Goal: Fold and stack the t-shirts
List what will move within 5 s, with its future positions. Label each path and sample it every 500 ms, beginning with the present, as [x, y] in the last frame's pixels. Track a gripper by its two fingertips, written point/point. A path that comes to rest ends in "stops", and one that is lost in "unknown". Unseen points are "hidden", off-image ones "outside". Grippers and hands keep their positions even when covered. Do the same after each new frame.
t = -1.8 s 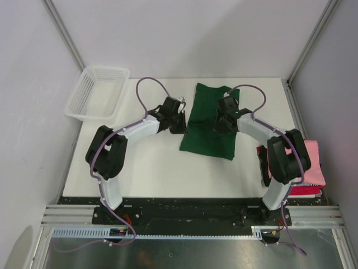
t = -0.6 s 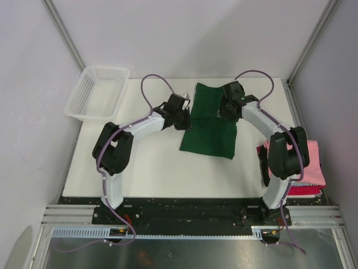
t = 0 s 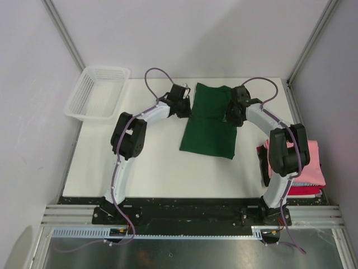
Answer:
robot's left gripper: [193, 116]/[193, 116] [193, 118]/[193, 118] [187, 117]/[191, 116] [181, 132]/[184, 132] [179, 146]/[182, 146] [180, 148]/[183, 147] [180, 149]/[184, 148] [180, 149]/[184, 149] [179, 151]/[183, 151] [181, 152]/[185, 152] [184, 149]/[188, 149]
robot's right gripper: [226, 123]/[233, 125] [229, 125]/[235, 128] [232, 120]/[238, 123] [231, 147]/[232, 148] [231, 155]/[232, 155] [236, 151]/[239, 153] [235, 158]/[238, 159] [234, 155]/[238, 158] [233, 156]/[235, 158] stops

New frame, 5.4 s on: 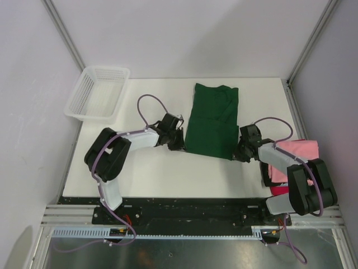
dark green t-shirt: [213, 123] [203, 145] [201, 149] [202, 140] [202, 129] [202, 122] [200, 119] [200, 119] stops
robot's left gripper: [186, 150]/[186, 150] [179, 176]/[179, 176] [171, 180]/[171, 180] [176, 150]/[176, 150] [180, 117]/[180, 117] [184, 111]/[184, 111] [175, 101]/[181, 98] [184, 102]/[184, 102] [184, 106]/[184, 106] [181, 103]/[181, 103] [181, 98]/[181, 98]
robot's right gripper: [234, 158]/[234, 158] [225, 178]/[225, 178] [227, 185]/[227, 185] [231, 155]/[231, 155] [229, 121]/[229, 121] [225, 112]/[225, 112] [223, 99]/[228, 102] [212, 105]/[213, 105] [213, 105]/[214, 105] [216, 103]/[217, 104] [216, 104]/[218, 104]

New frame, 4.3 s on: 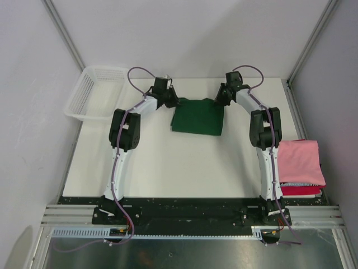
dark green t-shirt: [198, 117] [198, 117] [198, 117] [197, 116] [198, 115] [198, 114] [197, 115] [198, 115] [194, 118] [174, 131] [164, 138]
robot's left gripper: [182, 104]/[182, 104] [182, 98]/[182, 98] [181, 100]/[181, 100] [180, 100]/[180, 100] [179, 99]/[181, 99] [172, 91]/[178, 87] [167, 125]/[173, 122] [169, 129]/[175, 126] [174, 128]/[174, 128] [150, 146]/[150, 146] [140, 158]/[140, 158]
robot's right gripper: [215, 103]/[216, 104] [216, 103]/[217, 104] [217, 103]/[219, 104] [217, 102]/[219, 103] [220, 102]/[223, 103] [219, 101]/[223, 103] [210, 129]/[213, 130] [212, 128]/[215, 129] [220, 119]/[223, 120] [246, 141]/[251, 144] [254, 150]/[259, 152]

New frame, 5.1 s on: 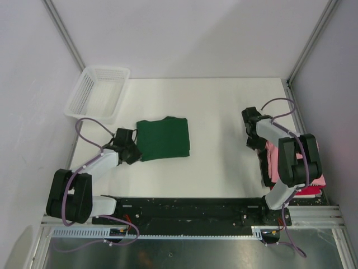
stack of folded pink, black and red t-shirts: [292, 168] [292, 168] [290, 166] [278, 158] [264, 150] [251, 142] [244, 138] stops
robot's left gripper: [140, 158]/[140, 158] [135, 153]/[135, 153] [134, 154]/[134, 154] [132, 155]/[132, 155] [132, 156]/[132, 156] [128, 156]/[133, 152] [127, 159]/[134, 154] [129, 160]/[136, 155] [133, 155]/[134, 155] [135, 152]/[135, 152] [140, 141]/[140, 141]
robot's right gripper: [256, 149]/[261, 151] [258, 147]/[262, 148] [260, 148]/[260, 148] [237, 135]/[237, 135] [211, 115]/[217, 117] [187, 120]/[197, 123] [181, 129]/[191, 131] [174, 129]/[185, 130] [173, 126]/[182, 128] [176, 130]/[176, 130] [176, 126]/[176, 126]

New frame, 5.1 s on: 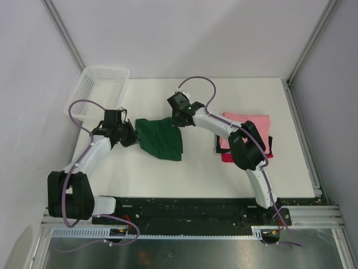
dark green t-shirt: [161, 138] [170, 135] [198, 131] [227, 128] [249, 126] [248, 128] [247, 131] stops
robot's left gripper: [140, 141]/[140, 141] [147, 135]/[147, 135] [169, 124]/[169, 124] [211, 121]/[211, 121] [227, 127]/[227, 127] [230, 126]/[230, 126] [219, 147]/[222, 147] [217, 145]/[222, 145] [198, 138]/[204, 137] [174, 136]/[180, 135] [168, 137]/[174, 136]
robot's right gripper: [176, 125]/[176, 125] [182, 118]/[182, 118] [209, 106]/[209, 106] [251, 105]/[251, 105] [267, 111]/[267, 111] [270, 110]/[270, 110] [264, 114]/[276, 121] [248, 129]/[256, 133] [243, 142]/[250, 146] [205, 138]/[213, 139] [202, 124]/[210, 126]

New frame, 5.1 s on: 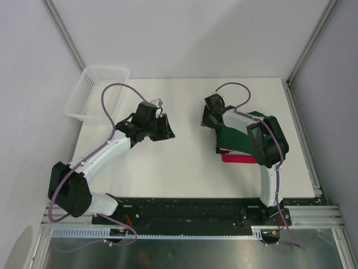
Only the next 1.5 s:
dark green t-shirt: [247, 133] [256, 136] [275, 143] [283, 146]
stack of folded pink, black and red t-shirts: [244, 138] [253, 142] [272, 150] [280, 154]
robot's right gripper: [204, 125]/[211, 127] [216, 131]/[224, 134] [239, 142]/[246, 146] [226, 134]/[234, 138]

